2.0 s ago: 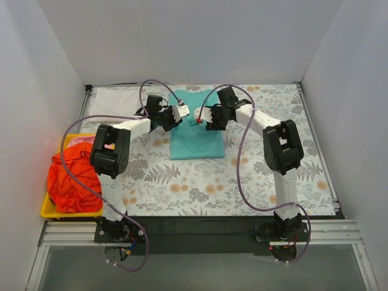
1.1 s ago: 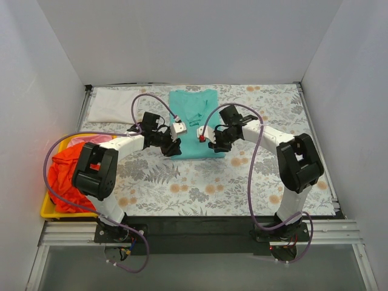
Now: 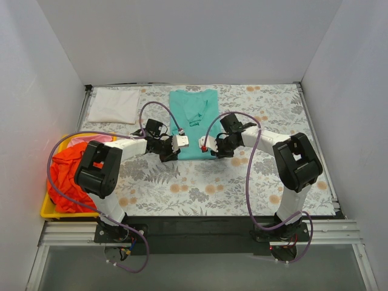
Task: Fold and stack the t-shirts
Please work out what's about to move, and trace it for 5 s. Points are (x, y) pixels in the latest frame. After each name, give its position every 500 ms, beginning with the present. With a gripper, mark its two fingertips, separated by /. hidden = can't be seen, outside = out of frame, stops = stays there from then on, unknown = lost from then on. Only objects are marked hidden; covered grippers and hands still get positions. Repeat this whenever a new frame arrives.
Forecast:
teal t-shirt: (195, 125) (194, 119) (198, 135) (198, 162) (196, 163) (197, 168) (196, 174) stops
robot's left gripper: (177, 157)/(177, 160) (178, 146)/(178, 147) (179, 155)/(180, 157) (176, 152)/(177, 153) (172, 151)/(172, 152) (173, 161)/(173, 162) (180, 152)/(181, 159) (193, 154)/(195, 162) (194, 159)/(195, 167) (194, 165)/(194, 166) (195, 155)/(195, 156)
robot's right gripper: (219, 157)/(219, 156) (220, 140)/(220, 140) (227, 153)/(227, 153) (222, 151)/(222, 151) (214, 144)/(214, 144) (216, 158)/(216, 158) (210, 139)/(210, 138) (199, 146)/(199, 146) (194, 153)/(194, 153) (195, 163)/(195, 163) (195, 164)/(195, 164)

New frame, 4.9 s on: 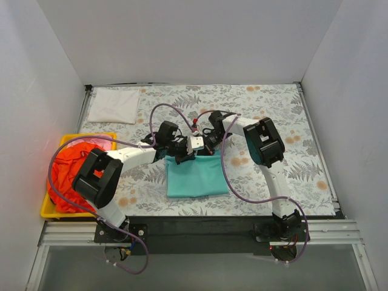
teal t-shirt: (196, 175) (196, 174) (196, 173) (196, 170) (196, 170) (196, 169) (196, 167) (196, 165) stops
robot's left gripper: (195, 157)/(195, 159) (194, 156)/(194, 157) (194, 155)/(194, 157) (195, 148)/(196, 150) (192, 150)/(192, 152) (192, 152)/(193, 153) (193, 154)/(193, 156) (189, 126)/(192, 135) (189, 174)/(194, 175) (180, 185)/(187, 178) (179, 170)/(186, 169)
robot's right gripper: (195, 164)/(195, 164) (195, 161)/(195, 161) (193, 152)/(193, 152) (194, 158)/(194, 158) (195, 156)/(195, 156) (195, 150)/(195, 150) (196, 134)/(197, 133) (220, 121)/(222, 119) (205, 167)/(206, 166) (210, 180)/(212, 181) (210, 167)/(212, 167)

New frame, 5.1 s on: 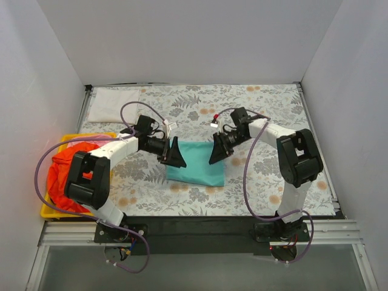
teal t-shirt: (195, 163) (195, 164) (196, 150) (196, 150) (196, 150) (198, 149) (205, 146) (203, 147) (200, 148) (182, 132) (156, 108)
robot's left gripper: (180, 166)/(187, 165) (182, 150)/(188, 147) (178, 133)/(185, 129) (144, 125)/(154, 118) (140, 135)/(151, 128) (145, 146)/(156, 137) (161, 149)/(171, 138) (176, 150)/(182, 139) (181, 147)/(182, 144) (169, 127)/(171, 126) (143, 99)/(145, 99)
robot's right gripper: (209, 163)/(211, 163) (208, 150)/(210, 150) (211, 135)/(214, 135) (175, 141)/(178, 137) (170, 167)/(172, 161) (174, 164)/(174, 164) (182, 155)/(182, 155) (179, 154)/(179, 154) (176, 153)/(176, 153) (179, 153)/(186, 140) (192, 152)/(200, 138)

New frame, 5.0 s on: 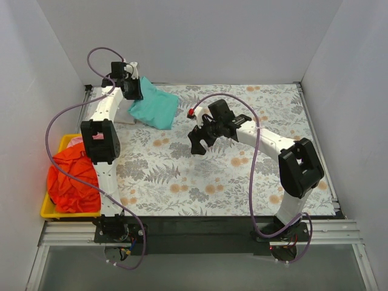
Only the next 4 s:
teal t-shirt: (154, 106) (145, 101) (137, 96) (130, 97) (123, 101) (118, 105) stops
robot's left gripper: (142, 98)/(144, 98) (136, 92)/(138, 93) (128, 84)/(130, 85) (121, 85)/(123, 86) (112, 96)/(114, 96) (100, 100)/(106, 100) (93, 93)/(111, 93) (150, 89)/(168, 93) (150, 138)/(168, 142)
robot's right gripper: (192, 152)/(200, 138) (192, 152)/(201, 138) (193, 152)/(201, 138) (193, 152)/(201, 138) (193, 153)/(201, 140) (193, 155)/(201, 142) (207, 143)/(218, 131) (244, 124)/(260, 115) (248, 153)/(264, 145)

